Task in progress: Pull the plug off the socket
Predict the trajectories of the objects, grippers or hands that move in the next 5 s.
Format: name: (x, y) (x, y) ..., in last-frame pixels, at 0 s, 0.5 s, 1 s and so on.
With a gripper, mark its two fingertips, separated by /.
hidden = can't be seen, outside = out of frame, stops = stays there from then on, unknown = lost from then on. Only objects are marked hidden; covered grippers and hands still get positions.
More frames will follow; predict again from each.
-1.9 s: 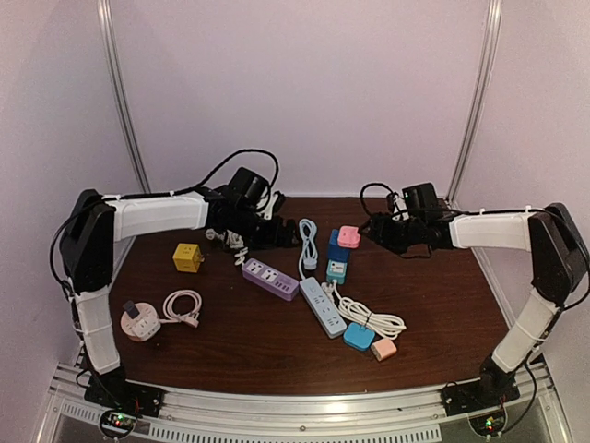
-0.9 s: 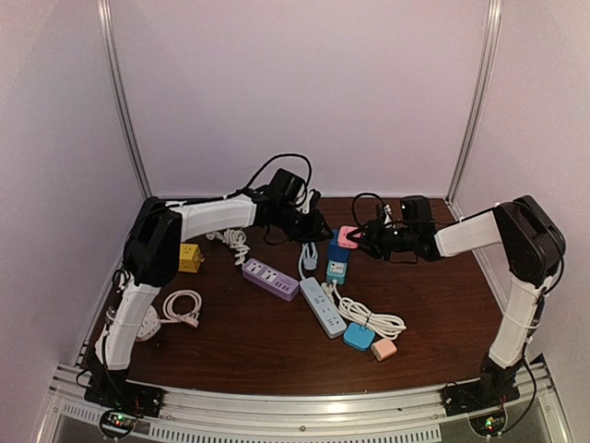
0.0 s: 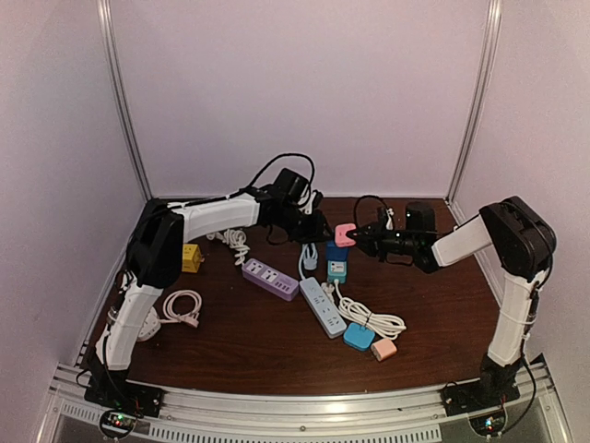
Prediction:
pink plug adapter: (345, 234) (345, 234) (347, 224) (383, 237) (414, 252) (422, 258) (417, 261) stops
robot's left gripper: (326, 241)/(333, 240) (326, 241)/(333, 240) (326, 241)/(333, 240) (325, 243)/(335, 242) (328, 237)/(343, 236) (329, 220)/(346, 219) (327, 224)/(345, 223) (326, 228)/(347, 228) (323, 242)/(351, 246) (323, 245)/(350, 251) (324, 243)/(345, 247)
robot's right gripper: (347, 233)/(348, 237) (348, 232)/(348, 236) (349, 222)/(349, 226) (377, 232)/(380, 235) (415, 247)/(420, 248) (420, 255)/(427, 255) (410, 257)/(423, 257) (396, 251)/(413, 253) (384, 254)/(399, 258) (383, 256)/(398, 260) (378, 255)/(393, 260)

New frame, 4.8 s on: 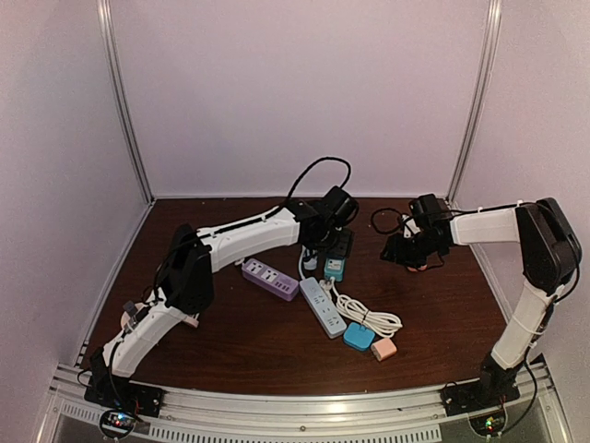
robot's right gripper: (381, 256)/(396, 261) (358, 256)/(363, 259) (343, 260)/(344, 261) (337, 264)/(337, 264) stops

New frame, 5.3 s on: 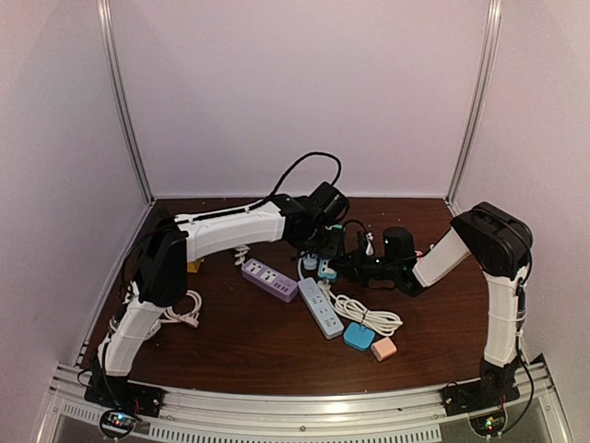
dark blue cube adapter: (329, 243) (328, 241) (327, 241) (331, 236) (336, 226) (298, 215) (287, 223) (284, 233) (283, 237) (280, 240) (275, 241)
robot's left gripper: (319, 245)/(340, 249) (318, 245)/(339, 247) (317, 245)/(337, 246) (330, 241)/(351, 247) (320, 227)/(341, 230) (286, 222)/(304, 218) (277, 228)/(293, 221) (273, 238)/(288, 231) (273, 242)/(288, 235) (270, 238)/(291, 229) (259, 232)/(283, 228)
robot's right gripper: (332, 265)/(332, 265) (330, 264)/(330, 264) (331, 263)/(331, 263) (342, 259)/(342, 259) (348, 264)/(348, 264) (350, 249)/(354, 253) (347, 218)/(363, 228) stops

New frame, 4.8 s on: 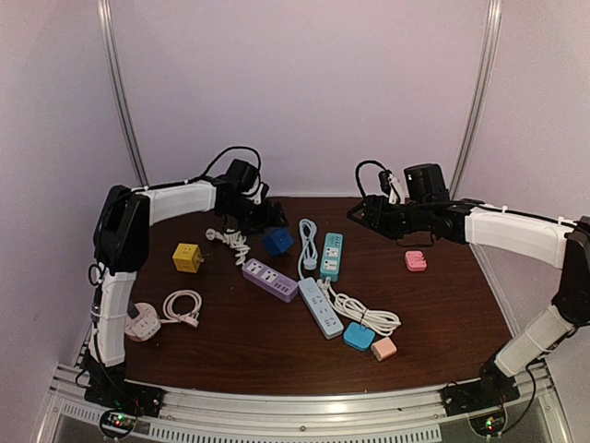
round pink socket with cord: (140, 321) (140, 321) (140, 321) (140, 321) (140, 321) (140, 321) (145, 320) (176, 315) (216, 311) (238, 310) (241, 311)
small dark grey plug: (131, 309) (131, 309) (131, 309) (131, 309) (131, 309) (131, 309) (137, 308) (172, 301) (214, 297) (236, 294) (240, 295)
robot's left gripper: (265, 232)/(287, 225) (253, 236)/(274, 236) (228, 225)/(254, 224) (162, 267)/(196, 255) (112, 310)/(141, 287) (122, 313)/(137, 301) (130, 311)/(139, 305) (170, 304)/(179, 301) (225, 296)/(235, 295) (233, 295)/(243, 294) (238, 297)/(247, 296)
robot's right gripper: (348, 215)/(365, 223) (345, 217)/(362, 226) (339, 224)/(361, 232) (325, 236)/(353, 241) (313, 250)/(341, 254) (311, 250)/(339, 255) (311, 251)/(339, 255) (305, 258)/(333, 261) (283, 269)/(301, 273) (264, 290)/(264, 290) (252, 303)/(252, 303)

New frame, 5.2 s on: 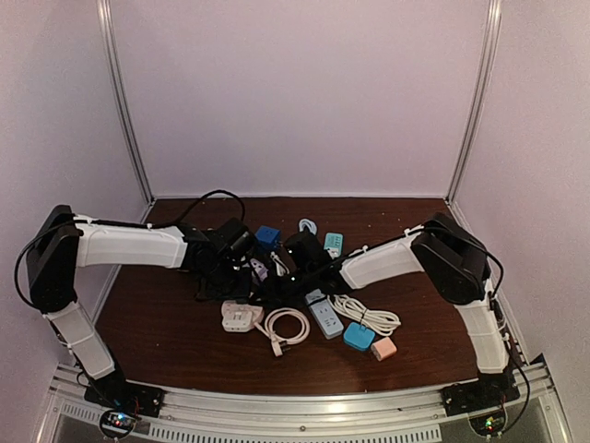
round pink socket with cord: (242, 312) (239, 309) (235, 309) (233, 307) (233, 306) (232, 308) (230, 308) (229, 309) (227, 309) (227, 310) (231, 308)
small dark grey plug: (241, 296) (239, 294) (236, 293) (235, 292) stops
robot's left gripper: (238, 297)/(248, 296) (237, 294)/(246, 293) (231, 293)/(241, 293) (231, 291)/(240, 293) (229, 290)/(238, 289) (230, 292)/(240, 293) (230, 290)/(239, 293) (227, 291)/(236, 292) (225, 291)/(234, 294) (224, 293)/(233, 293) (228, 290)/(238, 290)

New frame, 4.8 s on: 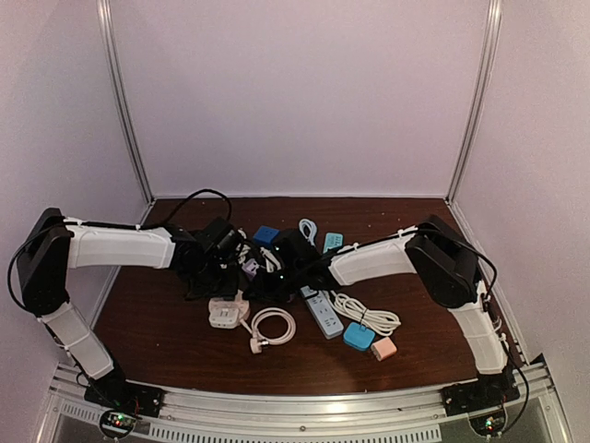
small dark grey plug: (229, 293) (233, 290) (232, 289) (231, 288) (229, 279) (226, 269) (224, 263) hidden hidden hidden hidden
robot's left gripper: (225, 292)/(234, 292) (230, 290)/(240, 289) (227, 289)/(236, 288) (227, 287)/(237, 288) (231, 287)/(240, 288) (240, 278)/(250, 277) (193, 264)/(202, 261) (159, 290)/(167, 286) (169, 284)/(177, 281) (171, 290)/(179, 287) (173, 297)/(184, 293)
robot's right gripper: (245, 298)/(245, 298) (245, 298)/(245, 298) (244, 299)/(244, 299) (242, 300)/(242, 300) (243, 298)/(247, 299) (261, 295)/(271, 298) (262, 293)/(276, 296) stops

